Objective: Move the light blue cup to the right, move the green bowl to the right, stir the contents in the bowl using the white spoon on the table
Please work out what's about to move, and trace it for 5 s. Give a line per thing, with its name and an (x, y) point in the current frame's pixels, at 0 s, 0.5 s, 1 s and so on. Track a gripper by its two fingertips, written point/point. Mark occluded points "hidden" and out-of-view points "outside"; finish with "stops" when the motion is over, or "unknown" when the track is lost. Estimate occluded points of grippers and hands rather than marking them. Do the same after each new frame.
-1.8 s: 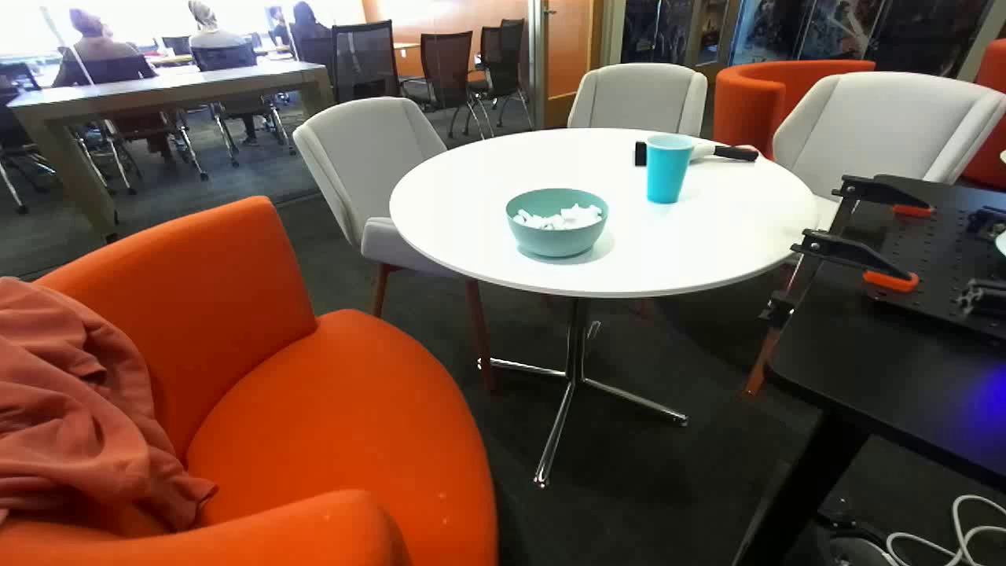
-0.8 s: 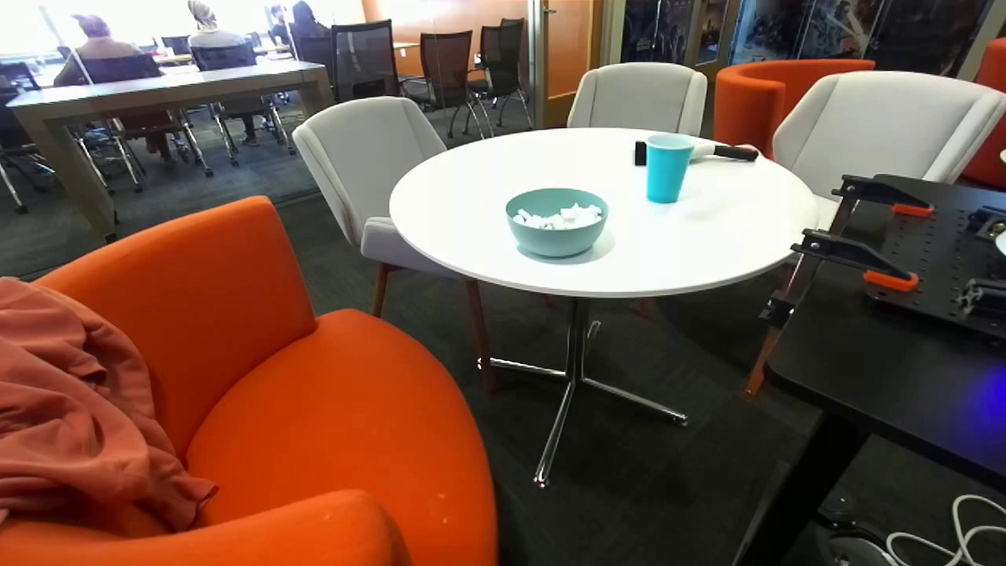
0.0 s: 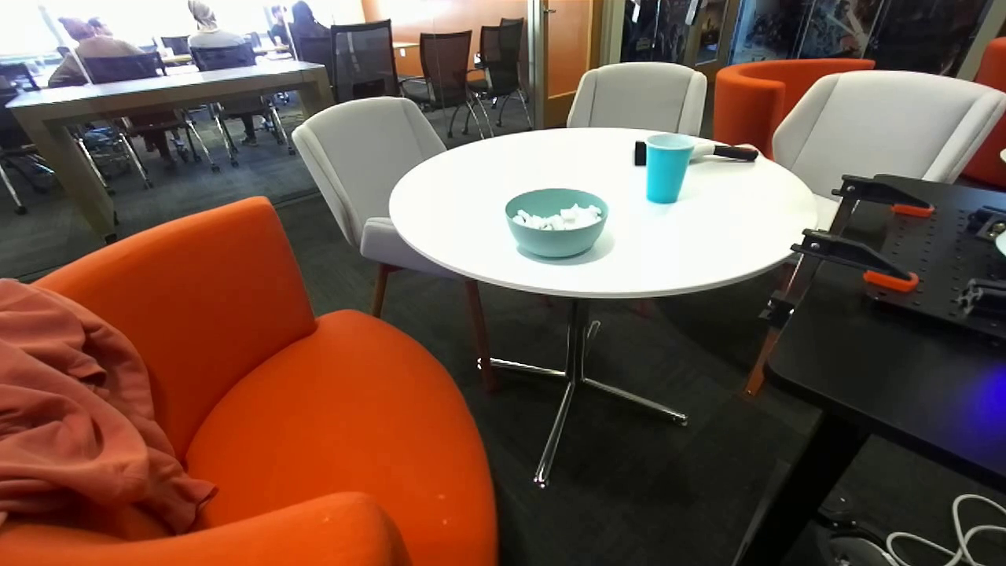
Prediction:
light blue cup: (668, 167) (668, 167) (668, 167) (668, 167) (666, 167) (659, 165) (641, 144) (624, 119) (615, 110) (612, 121) (608, 132)
gripper: (686, 24)/(638, 22) (689, 61)/(640, 61) (683, 83)/(634, 81) (666, 121)/(620, 117) (657, 148)/(622, 146) (640, 153)/(632, 153) (626, 137)/(623, 137) (607, 93)/(605, 93) (598, 100)/(596, 100) (597, 116)/(594, 116) (601, 124)/(590, 124)

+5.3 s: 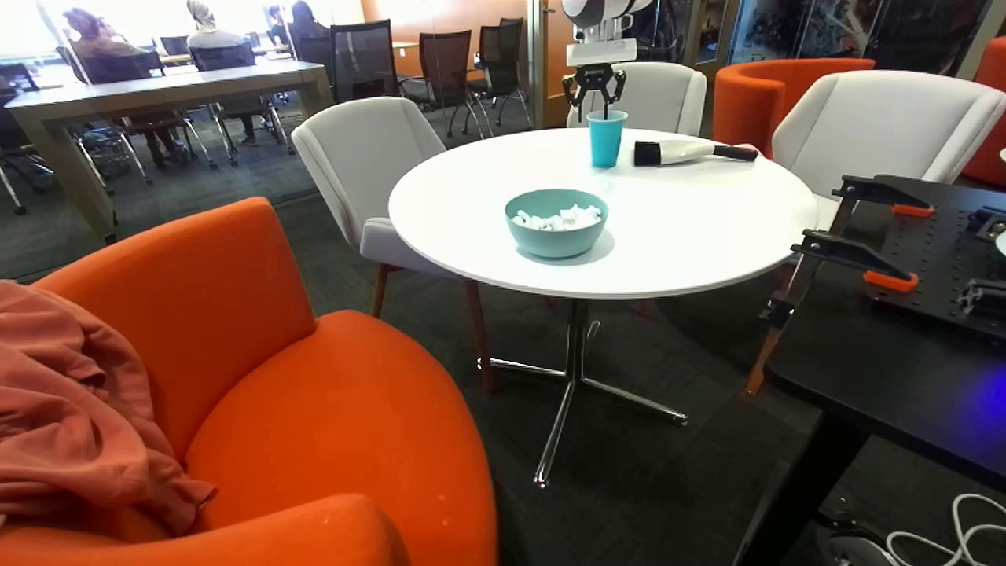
green bowl: (556, 222) (556, 222) (556, 222) (556, 222) (556, 222) (556, 222) (556, 222) (557, 222) (559, 219) (568, 210) (607, 196)
gripper: (604, 119)/(581, 121) (611, 93)/(574, 99) (626, 107)/(591, 114) (642, 151)/(618, 153) (611, 160)/(589, 162) (605, 164)/(583, 165) (590, 179)/(569, 182) (582, 200)/(567, 205) (571, 209)/(568, 210) (589, 203)/(587, 203) (642, 177)/(640, 177)

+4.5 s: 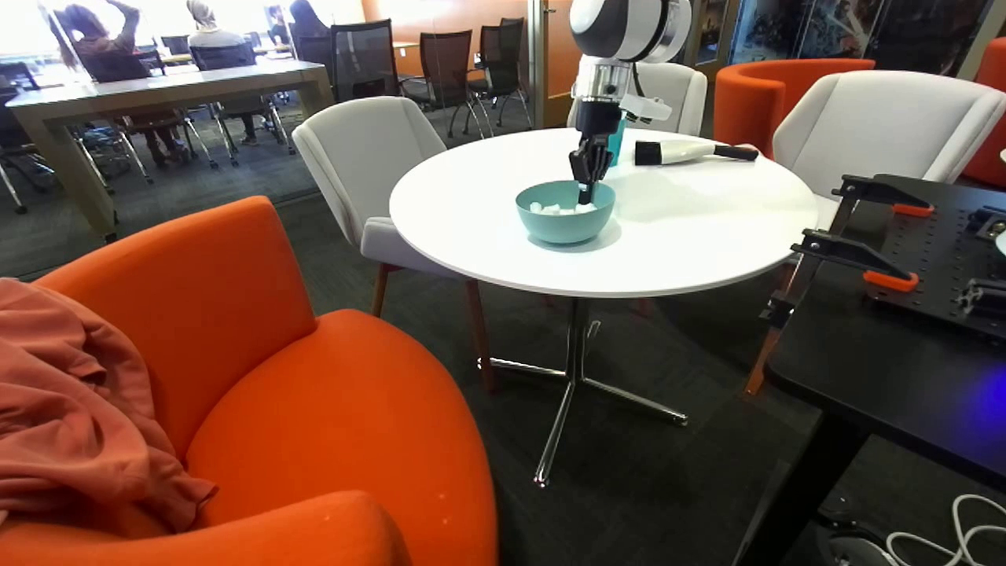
green bowl: (566, 211) (604, 197) (642, 184) (671, 176) stops
gripper: (586, 204)/(584, 204) (638, 178)/(636, 178) (683, 167)/(681, 167) (704, 176)/(701, 176) (707, 153)/(686, 154) (691, 102)/(667, 106) (643, 101)/(628, 112) (637, 101)/(631, 116) (584, 109)/(593, 127) (551, 138)/(568, 154) (544, 145)/(561, 161)

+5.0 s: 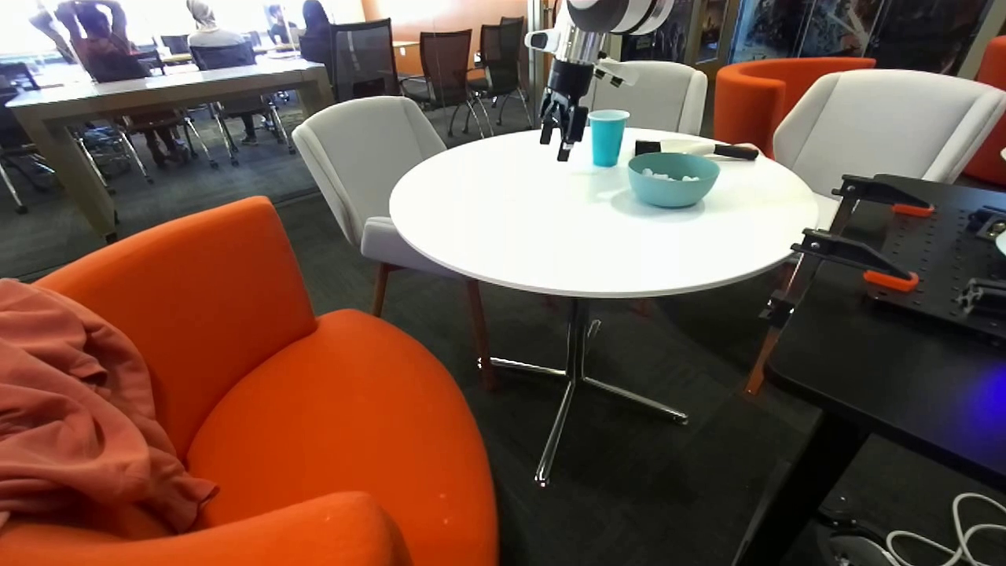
white plastic spoon: (530, 197) (530, 197) (530, 197) (530, 197) (530, 197) (530, 197) (530, 197) (538, 174) (579, 130) (624, 98) (649, 90)
gripper: (544, 145)/(561, 161) (549, 159)/(565, 175) (543, 160)/(558, 176) (539, 168)/(552, 184) (539, 181)/(551, 197) (541, 191)/(547, 200) (541, 196)/(543, 197) (552, 173)/(553, 175) (591, 123)/(592, 125) (649, 78)/(652, 80) (653, 80)/(656, 82)

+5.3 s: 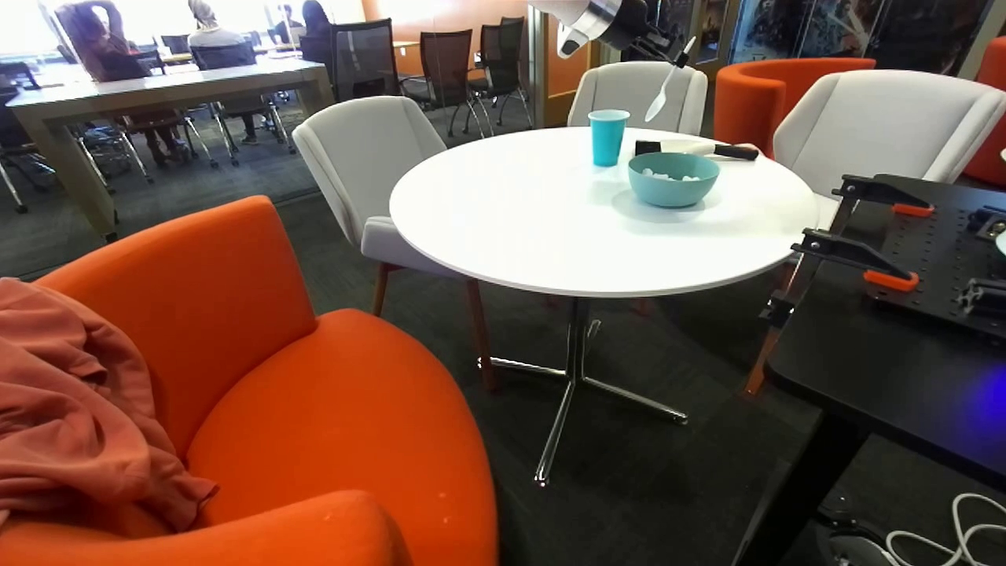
white plastic spoon: (670, 80) (673, 111) (674, 117) (676, 123) (681, 133) (685, 143) (674, 153) (664, 160) (675, 158) (689, 153) (683, 150)
gripper: (678, 64)/(681, 65) (674, 94)/(678, 94) (674, 96)/(678, 96) (680, 112)/(685, 112) (678, 135)/(682, 135) (689, 134)/(693, 135) (682, 136)/(686, 137) (663, 149)/(668, 149) (682, 145)/(687, 145) (693, 138)/(698, 138) (686, 135)/(691, 135)

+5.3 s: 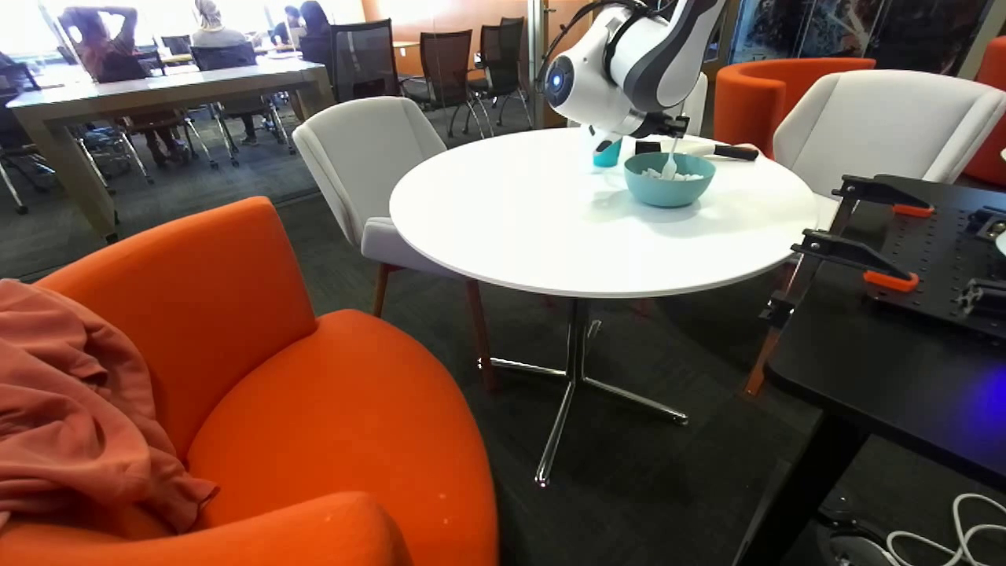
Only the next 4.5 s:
white plastic spoon: (674, 148) (654, 157) (656, 161) (664, 159) (673, 155) (680, 151) (670, 153) (660, 156) (657, 158) (673, 155)
gripper: (676, 136)/(680, 136) (656, 141)/(661, 141) (656, 149)/(660, 149) (676, 148)/(680, 148) (691, 142)/(696, 142) (686, 134)/(690, 135) (666, 136)/(670, 137) (650, 142)/(654, 143) (659, 147)/(664, 147) (678, 144)/(682, 144)

